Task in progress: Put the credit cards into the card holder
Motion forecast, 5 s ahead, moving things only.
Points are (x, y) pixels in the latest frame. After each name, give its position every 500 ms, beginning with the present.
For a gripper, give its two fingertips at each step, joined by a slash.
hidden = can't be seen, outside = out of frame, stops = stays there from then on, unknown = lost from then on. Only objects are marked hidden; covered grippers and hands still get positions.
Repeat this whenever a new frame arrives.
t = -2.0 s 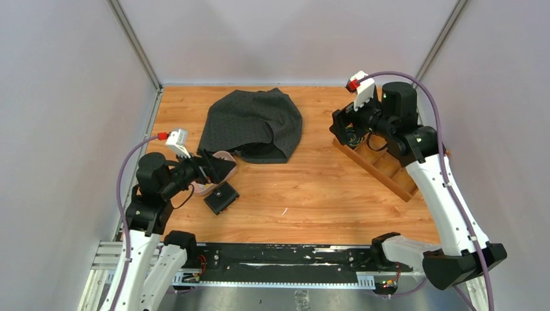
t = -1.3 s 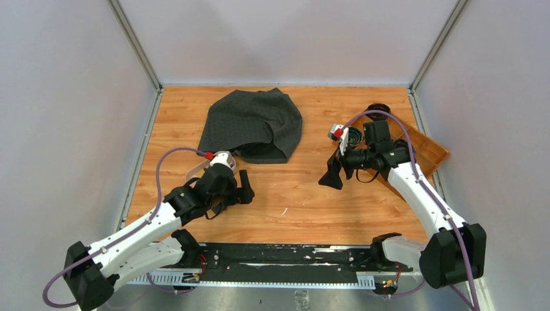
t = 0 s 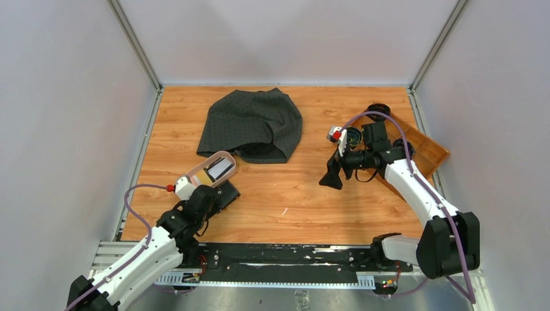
black card holder: (224, 197) (233, 197) (260, 202) (287, 203) (300, 204) (300, 204) (300, 202) stops
robot's left gripper: (209, 206)/(216, 201) (220, 201)/(221, 201) (249, 204)/(249, 204) (281, 196)/(281, 196) (291, 197)/(291, 197) (290, 199)/(290, 199) (290, 199)/(290, 199) (290, 201)/(290, 201) stops
robot's right gripper: (319, 182)/(327, 164) (320, 182)/(327, 164) (321, 194)/(321, 171) (309, 208)/(305, 193) (303, 207)/(301, 195) (301, 203)/(300, 197) (301, 195)/(301, 195) (304, 188)/(304, 188) (303, 202)/(301, 191) (302, 200)/(302, 193) (302, 198)/(302, 188)

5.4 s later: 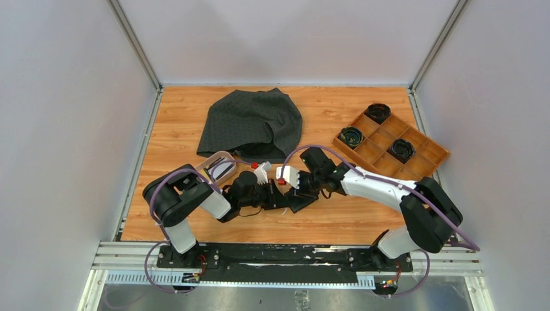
black card holder: (302, 199) (302, 199) (302, 199) (302, 199) (303, 200) (305, 201) (308, 203) (308, 201) (310, 193) (312, 190) (313, 195)
robot's left gripper: (292, 204)/(292, 204) (292, 205)/(292, 205) (292, 205)/(292, 205) (292, 205)/(292, 205) (292, 206)/(292, 206) (295, 207)/(295, 207) (296, 208)/(296, 208) (296, 208)/(296, 208) (294, 204)/(294, 204) (285, 182)/(293, 183) (275, 187)/(286, 192)
robot's right gripper: (299, 196)/(299, 187) (297, 198)/(298, 187) (298, 197)/(298, 190) (299, 194)/(299, 191) (310, 179)/(310, 179) (306, 198)/(306, 183) (307, 199)/(304, 186) (305, 192)/(304, 189) (309, 184)/(309, 184) (320, 179)/(320, 179) (322, 176)/(322, 176)

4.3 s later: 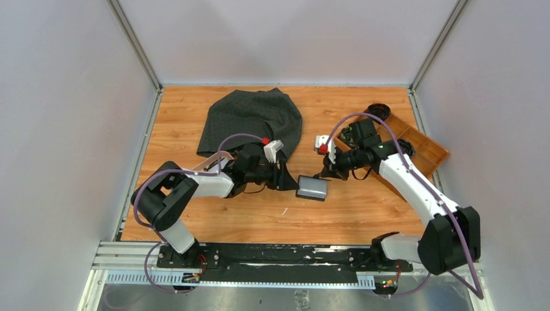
black card holder: (312, 188) (313, 193) (313, 194) (313, 189) (313, 189) (313, 190) (313, 191) (312, 191) (311, 193) (310, 195) (307, 198)
robot's left gripper: (292, 185)/(299, 187) (275, 186)/(284, 189) (276, 183)/(289, 194) (276, 181)/(291, 194) (261, 177)/(276, 189) (255, 180)/(269, 189) (256, 188)/(270, 195) (256, 190)/(271, 197) (257, 192)/(271, 198) (263, 202)/(276, 203) (269, 202)/(280, 199)
robot's right gripper: (321, 175)/(321, 175) (322, 178)/(322, 178) (320, 172)/(320, 172) (317, 162)/(323, 156) (325, 162)/(330, 145) (313, 211)/(312, 209) (312, 197)/(311, 184) (314, 204)/(313, 183) (312, 200)/(312, 187) (310, 207)/(310, 195) (306, 209)/(308, 199)

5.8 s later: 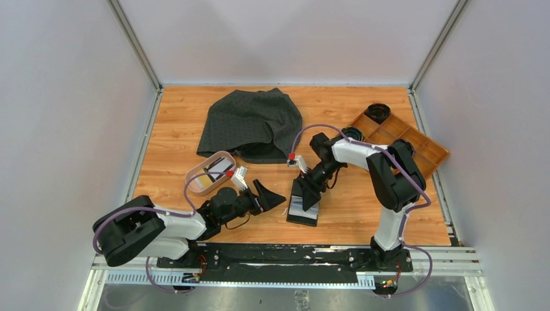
robot's left gripper: (275, 202)/(285, 197) (274, 204)/(284, 199) (274, 204)/(284, 199) (274, 205)/(284, 200) (278, 204)/(287, 199) (289, 208)/(294, 204) (290, 207)/(293, 204) (290, 207)/(293, 204) (291, 207)/(293, 204) (287, 194)/(292, 194) (246, 182)/(264, 186)
robot's right gripper: (304, 209)/(306, 203) (303, 209)/(306, 203) (303, 209)/(306, 203) (303, 209)/(306, 203) (303, 209)/(306, 203) (303, 210)/(307, 203) (304, 209)/(307, 203) (305, 209)/(308, 203) (311, 202)/(315, 184) (309, 195)/(308, 173) (311, 214)/(306, 197)

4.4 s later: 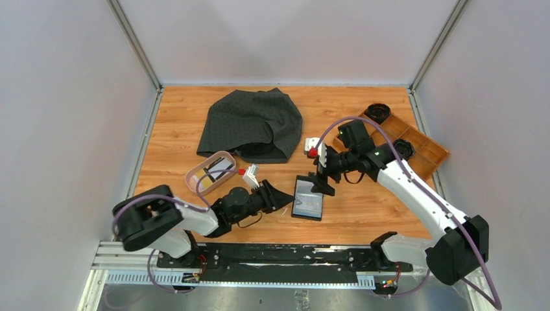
robot's left gripper: (290, 198)/(294, 197) (252, 182)/(269, 185) (248, 196)/(263, 197) (268, 204)/(275, 204) (291, 206)/(294, 206) (296, 209)/(298, 209) (295, 209)/(295, 209) stops
robot's right gripper: (311, 190)/(313, 166) (311, 218)/(306, 200) (311, 210)/(308, 194) (310, 214)/(307, 198) (310, 212)/(308, 197) (309, 213)/(306, 196) (308, 211)/(306, 198) (309, 207)/(308, 195) (309, 193)/(309, 183) (305, 176)/(308, 162) (306, 185)/(306, 168)

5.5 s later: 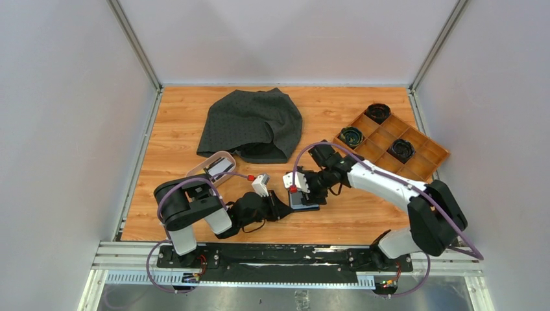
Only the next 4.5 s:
robot's left gripper: (292, 209)/(293, 209) (292, 209)/(293, 209) (292, 209)/(293, 209) (291, 209)/(292, 209) (291, 210)/(292, 210) (290, 210)/(291, 210) (287, 211)/(288, 211) (282, 207)/(284, 207) (271, 204)/(274, 204) (269, 198)/(274, 199)
robot's right gripper: (307, 205)/(302, 190) (304, 208)/(299, 191) (304, 205)/(300, 188) (302, 194)/(300, 179) (298, 186)/(297, 171) (293, 181)/(292, 165) (291, 184)/(290, 168) (295, 191)/(292, 176) (294, 186)/(292, 180) (300, 193)/(299, 192)

